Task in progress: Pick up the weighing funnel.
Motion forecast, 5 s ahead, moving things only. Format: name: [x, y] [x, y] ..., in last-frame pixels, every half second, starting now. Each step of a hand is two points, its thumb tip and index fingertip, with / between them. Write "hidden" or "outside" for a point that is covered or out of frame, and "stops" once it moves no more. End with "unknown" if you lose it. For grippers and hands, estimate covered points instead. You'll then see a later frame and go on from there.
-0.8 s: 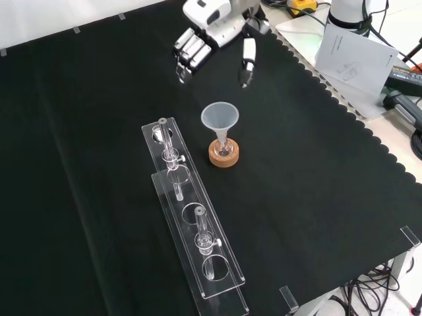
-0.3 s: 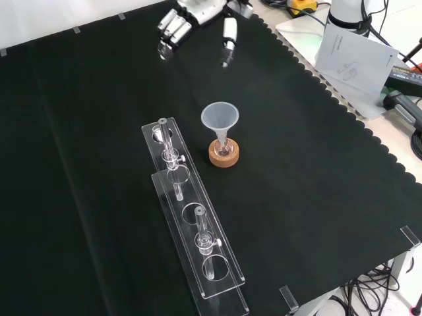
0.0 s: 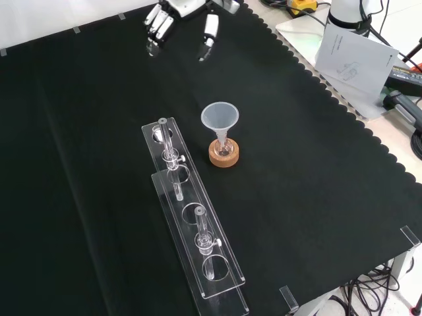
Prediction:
white five-fingered robot hand: [200, 60]/[152, 55] [188, 77]/[143, 78] [186, 96]/[143, 97] [185, 114]/[144, 117] [183, 122]/[143, 126] [181, 128]/[142, 133] [179, 133]/[141, 138] [179, 134]/[142, 140] [177, 134]/[142, 139] [176, 135]/[143, 138] [174, 136]/[147, 138]

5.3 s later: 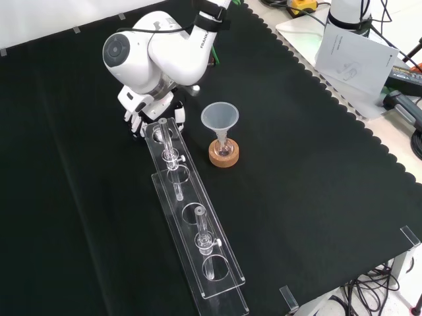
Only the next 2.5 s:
small glass weighing funnel with white powder: [161, 136] [161, 134] [162, 132] [161, 122] [158, 106] [156, 91]
white five-fingered robot hand: [172, 137]/[150, 138] [172, 136]/[151, 135] [173, 134]/[152, 133] [171, 125]/[151, 123] [169, 110]/[149, 107] [167, 95]/[146, 92]

